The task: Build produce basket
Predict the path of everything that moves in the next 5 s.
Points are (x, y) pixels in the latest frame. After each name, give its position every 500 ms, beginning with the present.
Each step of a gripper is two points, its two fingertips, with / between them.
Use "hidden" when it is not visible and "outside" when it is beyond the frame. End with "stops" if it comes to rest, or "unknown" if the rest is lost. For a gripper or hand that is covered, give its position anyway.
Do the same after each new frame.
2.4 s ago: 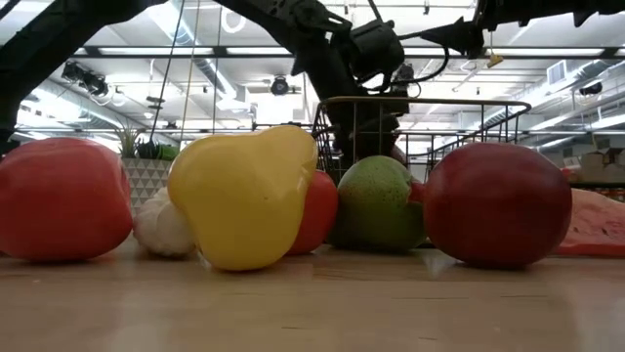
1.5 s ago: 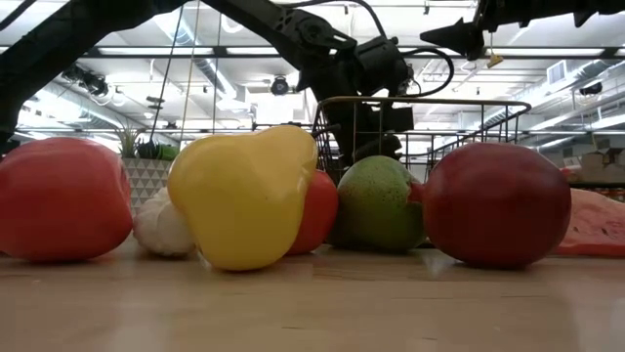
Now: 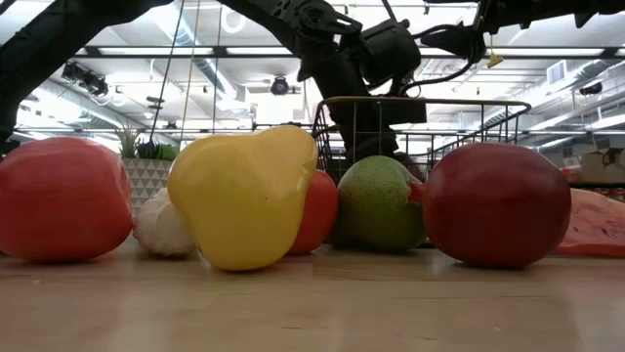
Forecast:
dark red mango: (398, 181) (398, 180) (404, 165) (409, 152) (411, 145) (408, 145) (409, 143) (410, 141) (408, 138) (409, 131) (411, 129)
robot's left gripper: (395, 198)/(400, 213) (389, 196)/(395, 214) (398, 186)/(407, 204) (395, 162)/(404, 175) (417, 150)/(431, 157) (403, 159)/(419, 164) (406, 155)/(423, 159) (413, 149)/(432, 153) (411, 144)/(429, 148) (406, 141)/(423, 149) (409, 135)/(419, 146)
robot's right gripper: (422, 1)/(420, 41) (422, 1)/(420, 40) (422, 1)/(420, 41) (430, 5)/(427, 45) (455, 81)/(468, 107) (446, 105)/(456, 132) (427, 112)/(441, 130) (425, 126)/(440, 139) (425, 125)/(439, 139) (421, 109)/(435, 125) (415, 97)/(428, 117)

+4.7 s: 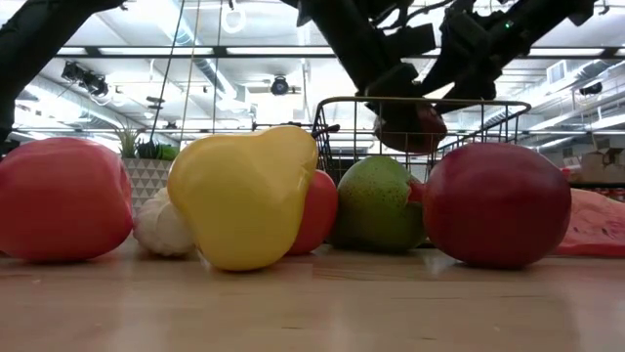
dark red mango: (411, 128) (410, 130) (407, 121) (411, 107) (407, 107) (388, 112) (379, 116) (386, 113) (394, 109) (400, 106) (400, 107)
robot's left gripper: (409, 134)/(422, 144) (410, 135)/(419, 147) (412, 120)/(423, 136) (415, 106)/(429, 119) (415, 108)/(430, 119) (390, 116)/(400, 130) (381, 120)/(388, 135) (408, 98)/(423, 109) (405, 101)/(418, 111) (412, 95)/(427, 104) (408, 96)/(423, 104)
robot's right gripper: (417, 94)/(430, 113) (412, 87)/(423, 113) (409, 106)/(423, 127) (410, 90)/(423, 114) (407, 86)/(420, 112) (406, 92)/(423, 116) (407, 79)/(418, 110) (398, 94)/(411, 121) (406, 84)/(419, 111) (405, 99)/(420, 122) (405, 85)/(418, 112)

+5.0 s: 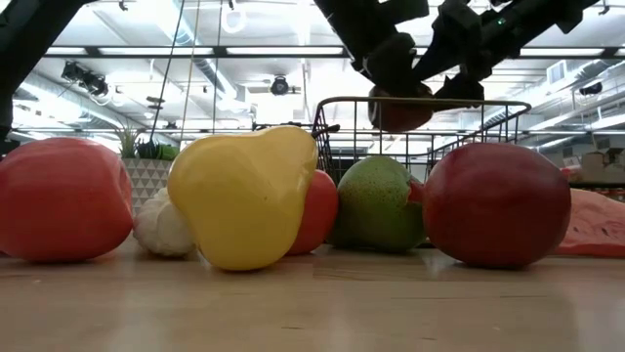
robot's left gripper: (408, 96)/(423, 104) (409, 98)/(422, 107) (377, 125)/(385, 130) (340, 142)/(340, 148) (354, 93)/(352, 97) (299, 72)/(294, 77) (244, 64)/(240, 69) (219, 106)/(228, 111) (222, 152)/(243, 151) (229, 155)/(252, 154) (246, 175)/(247, 179)
robot's right gripper: (405, 85)/(418, 112) (409, 91)/(424, 115) (418, 93)/(432, 116) (431, 77)/(444, 102) (432, 53)/(441, 78) (421, 38)/(431, 59) (412, 39)/(423, 59) (406, 43)/(416, 63) (407, 47)/(417, 67) stops

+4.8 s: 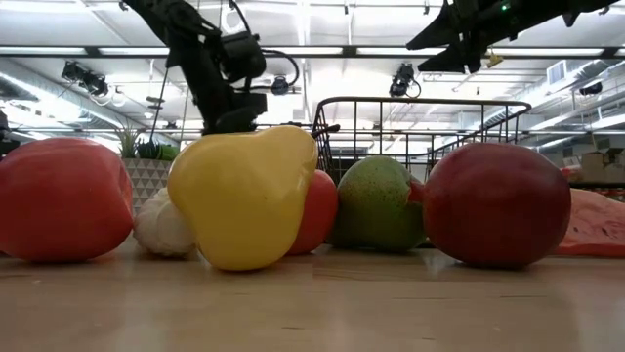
robot's left gripper: (240, 175)/(252, 175) (248, 183)/(244, 186) (234, 210)/(230, 217) (235, 198)/(230, 206) (235, 182)/(208, 187) (224, 180)/(182, 183) (230, 200)/(185, 206) (227, 208)/(182, 216) (224, 206)/(191, 214) (249, 155)/(228, 171) (306, 82)/(301, 88)
robot's right gripper: (408, 48)/(418, 69) (407, 50)/(417, 70) (403, 60)/(413, 79) (402, 59)/(413, 78) (402, 59)/(413, 79) (401, 64)/(412, 83) stops

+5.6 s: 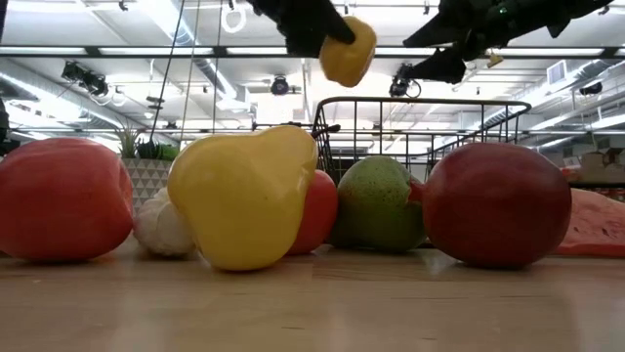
yellow bell pepper: (348, 51) (368, 13) (379, 4) (379, 1) (383, 27) (389, 40) (393, 47) (390, 51) (387, 55) (354, 81) (340, 86)
robot's left gripper: (348, 61)/(356, 42) (369, 28)/outside (390, 14)/outside (388, 5)/outside (391, 23)/(373, 10) (399, 35)/(381, 72) (414, 11)/(385, 62) outside/(391, 49) (405, 24)/(381, 69) (347, 72)/(353, 93) (327, 82)/(340, 97)
robot's right gripper: (405, 46)/(404, 75) (428, 18)/(422, 61) outside/(428, 44) outside/(428, 43) (439, 14)/(430, 58) (432, 30)/(431, 66) (432, 33)/(431, 68) (433, 35)/(432, 70) (432, 35)/(432, 70) (431, 32)/(431, 67) (427, 23)/(427, 59)

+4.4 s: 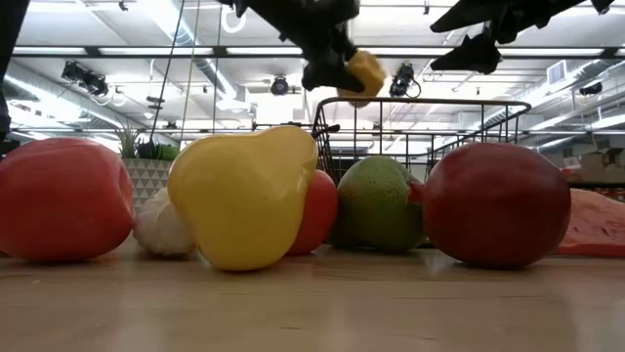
yellow bell pepper: (359, 78) (335, 92) (361, 63) (383, 32) (386, 0) (386, 0) (386, 0) (387, 0) (387, 21) (387, 26) (399, 5)
robot's left gripper: (363, 67)/(362, 90) (331, 82)/(343, 99) (354, 70)/(374, 52) (376, 50)/(393, 8) outside outside outside outside (400, 9)/(378, 24) (402, 3)/(372, 49) outside/(395, 20)

